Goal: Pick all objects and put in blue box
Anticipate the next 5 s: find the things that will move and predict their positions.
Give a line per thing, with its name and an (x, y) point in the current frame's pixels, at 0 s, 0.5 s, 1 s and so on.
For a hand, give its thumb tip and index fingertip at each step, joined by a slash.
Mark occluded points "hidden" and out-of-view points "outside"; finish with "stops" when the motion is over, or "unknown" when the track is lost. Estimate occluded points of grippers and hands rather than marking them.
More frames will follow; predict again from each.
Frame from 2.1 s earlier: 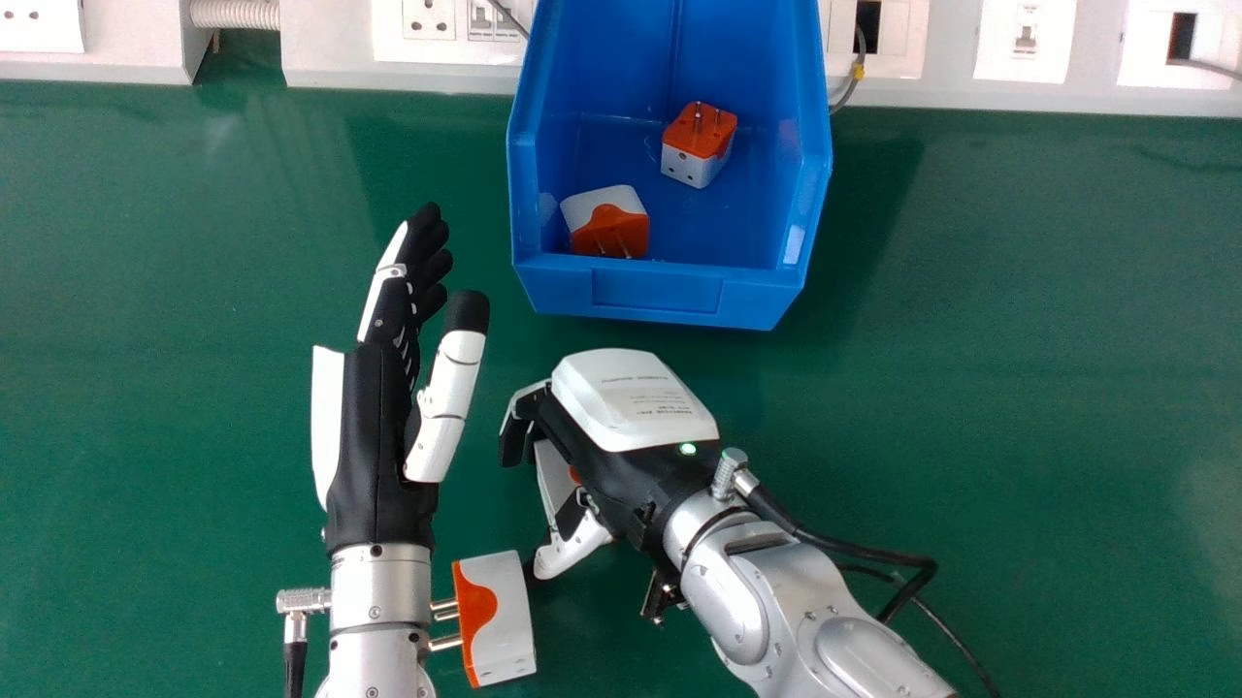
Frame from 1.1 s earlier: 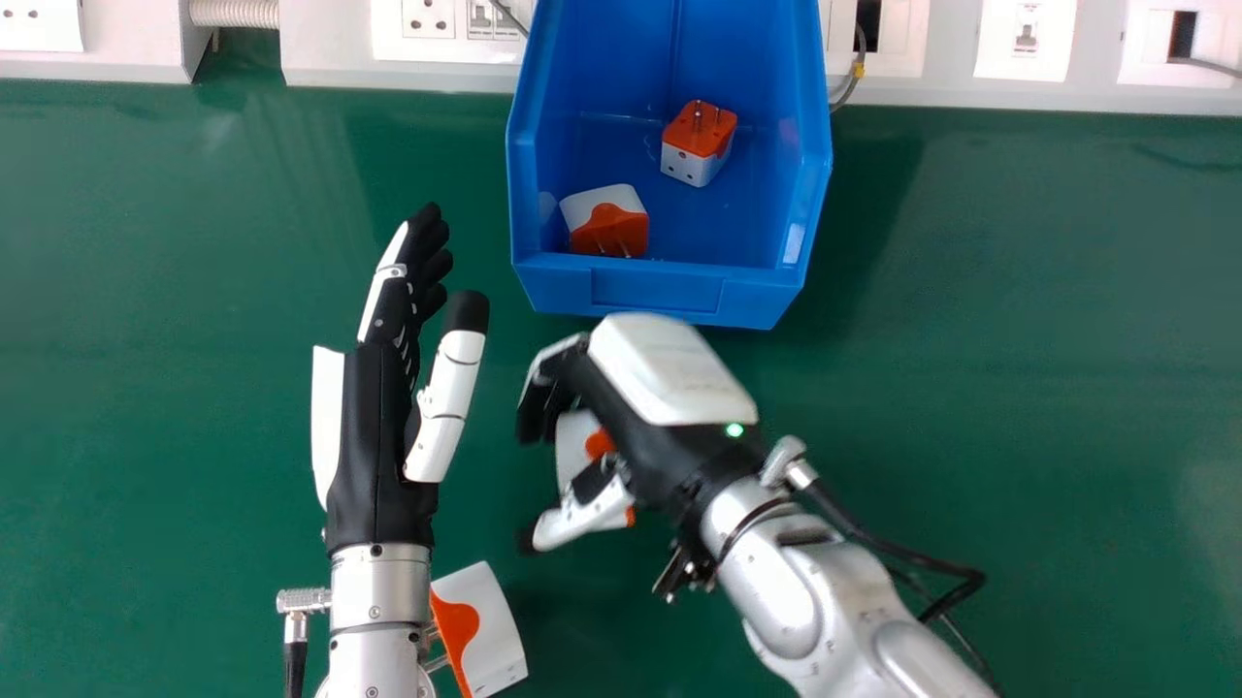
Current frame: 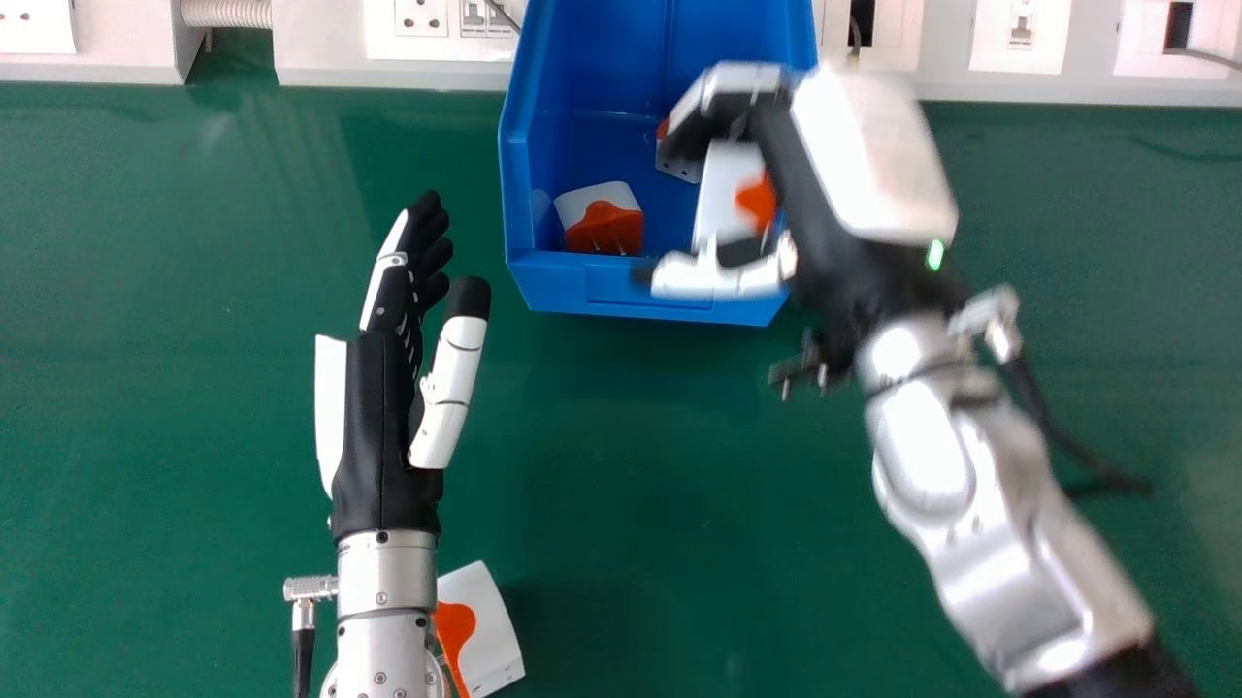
white and orange plug adapter: (737, 198) (730, 150) (723, 102) (716, 114) (709, 164) (702, 215) (707, 208) (711, 201) stops
white and orange plug adapter: (602, 223) (602, 223) (602, 223) (606, 218) (612, 211) stops
left robot hand: (472, 283)/(427, 196) (472, 278)/(428, 193) (472, 273)/(429, 189) (471, 271)/(428, 188) (470, 271)/(426, 189) (470, 271)/(425, 190) (459, 276)/(414, 190) (448, 280)/(402, 190) (388, 273)/(340, 186) (301, 272)/(248, 190) (258, 274)/(201, 194)
right robot hand: (639, 273)/(664, 151) (647, 229)/(658, 111) (656, 185)/(652, 70) (654, 164)/(650, 42) (645, 160)/(650, 21) (637, 155)/(650, 0) (621, 258)/(656, 33) (605, 361)/(662, 65) (567, 510)/(560, 248) (491, 637)/(460, 369) (475, 684)/(413, 427)

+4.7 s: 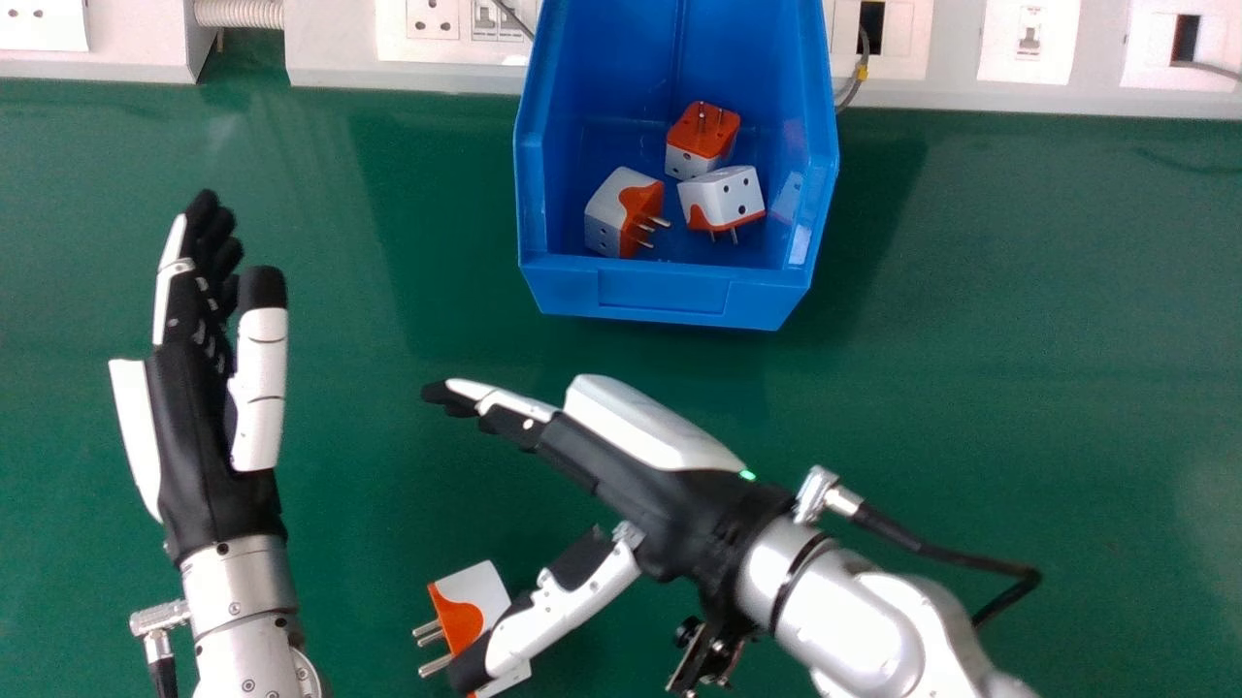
right robot hand: (452, 679)/(427, 392) (491, 687)/(403, 450) (530, 696)/(379, 508) (528, 696)/(369, 548) (519, 696)/(382, 568) (507, 696)/(418, 605) (499, 696)/(437, 607) (482, 689)/(446, 589) (479, 673)/(453, 569) (476, 647)/(459, 546) (477, 673)/(446, 569)

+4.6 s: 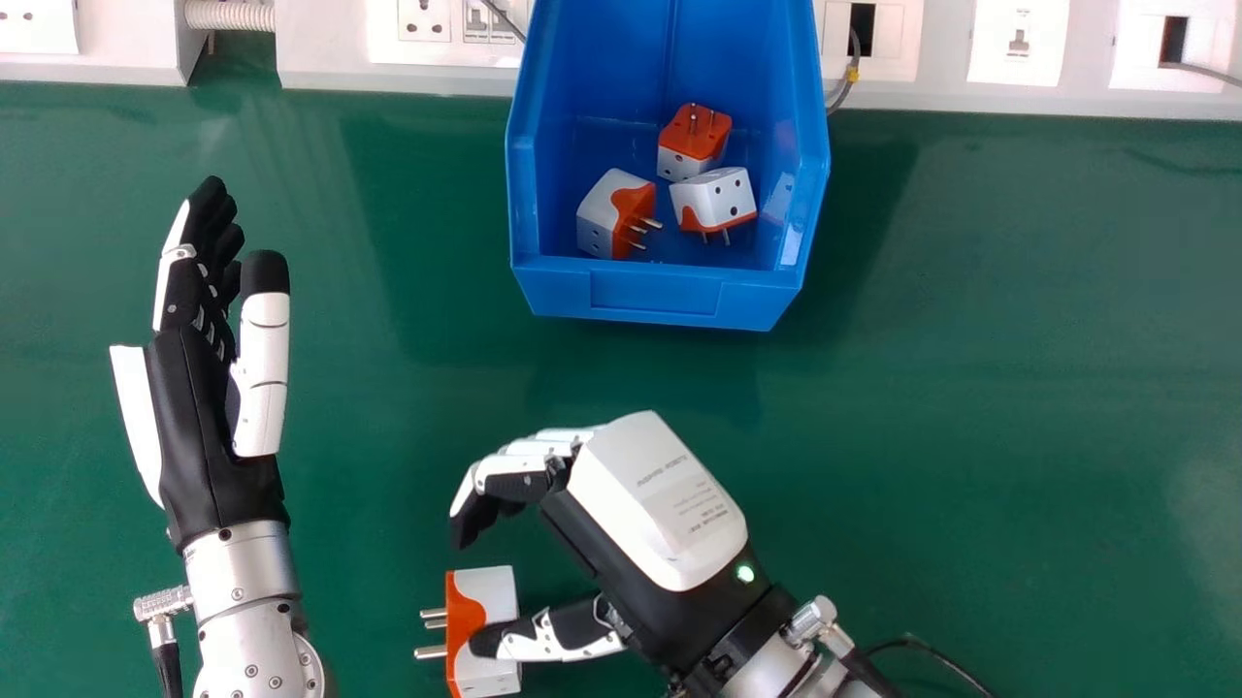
white and orange plug adapter: (479, 632) (481, 629) (481, 628) (481, 628) (480, 629) (477, 630) (476, 635) (479, 634) (486, 646) (490, 654) (521, 598)
right robot hand: (475, 642)/(460, 541) (477, 681)/(442, 576) (497, 696)/(416, 525) (513, 696)/(409, 457) (523, 696)/(418, 466) (538, 696)/(427, 508) (533, 696)/(399, 520) (510, 696)/(411, 576) (505, 696)/(423, 616) (508, 696)/(427, 629) (521, 669)/(461, 564)

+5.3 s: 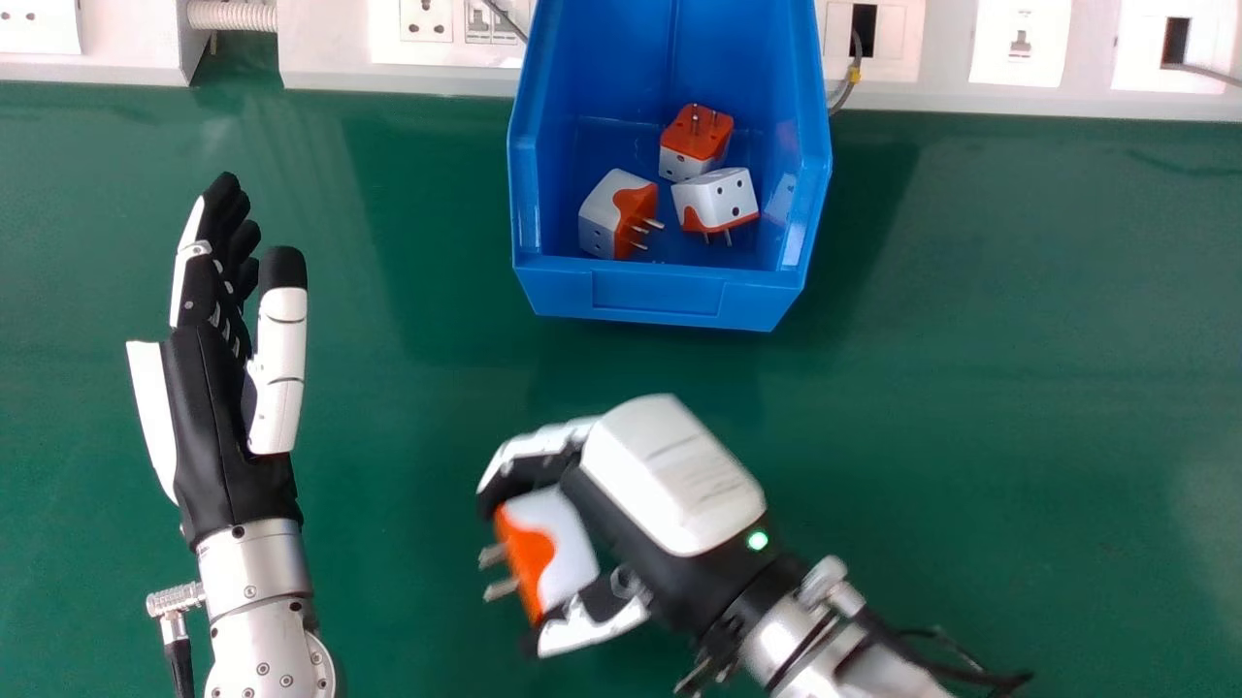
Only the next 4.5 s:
white and orange plug adapter: (712, 200) (712, 200) (712, 200) (712, 200) (702, 205) (685, 213) (681, 223) stops
white and orange plug adapter: (543, 554) (656, 237) (712, 43) (727, 108) (726, 141) (715, 153) (714, 165) stops
left robot hand: (285, 252)/(227, 176) (293, 242)/(235, 169) (297, 221)/(239, 147) (301, 222)/(246, 146) (305, 224)/(250, 147) (308, 226)/(252, 149) (307, 244)/(246, 167) (336, 266)/(285, 186) (355, 264)/(307, 180) (382, 271)/(334, 188)
right robot hand: (530, 648)/(487, 514) (615, 326)/(600, 176) (677, 128)/(691, 0) (705, 192)/(690, 60) (704, 215)/(686, 63) (683, 210)/(680, 30) (629, 140)/(747, 0) (689, 386)/(918, 227) (701, 380)/(877, 209) (706, 384)/(864, 215)

